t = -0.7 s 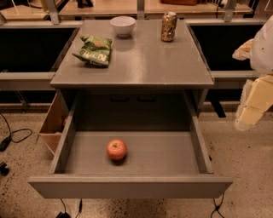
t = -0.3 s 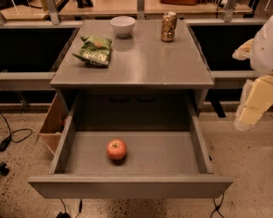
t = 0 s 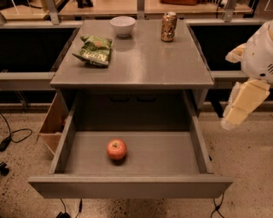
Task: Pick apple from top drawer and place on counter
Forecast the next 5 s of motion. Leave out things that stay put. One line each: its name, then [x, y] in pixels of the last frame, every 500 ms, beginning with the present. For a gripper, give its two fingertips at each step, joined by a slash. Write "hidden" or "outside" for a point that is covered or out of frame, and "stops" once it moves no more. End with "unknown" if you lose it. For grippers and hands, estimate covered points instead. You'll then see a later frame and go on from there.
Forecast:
red apple: [117, 149] [117, 149] [117, 149] [117, 149] [117, 149] [117, 149] [117, 149] [117, 148] [118, 135] [123, 107] [133, 75]
robot gripper: [226, 126]/[227, 58] [183, 129]/[192, 73] [161, 134]/[174, 82] [150, 139]/[164, 89] [138, 143]/[153, 96] [117, 160]/[133, 115] [109, 164]/[123, 127] [106, 161]/[115, 135] [108, 146]/[115, 125] [111, 116]/[119, 97] [120, 82]/[127, 66]

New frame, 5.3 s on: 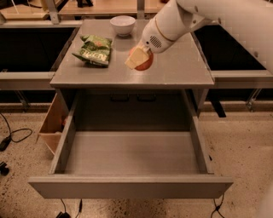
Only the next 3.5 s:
red apple: [141, 59] [141, 47] [141, 46] [143, 59] [144, 64] stops
robot gripper: [128, 65]/[133, 51] [127, 51]/[133, 39] [128, 49]/[134, 38] [131, 61]/[136, 51] [132, 66]/[137, 56] [132, 66]/[137, 56] [131, 65]/[138, 55] [130, 63]/[138, 54]

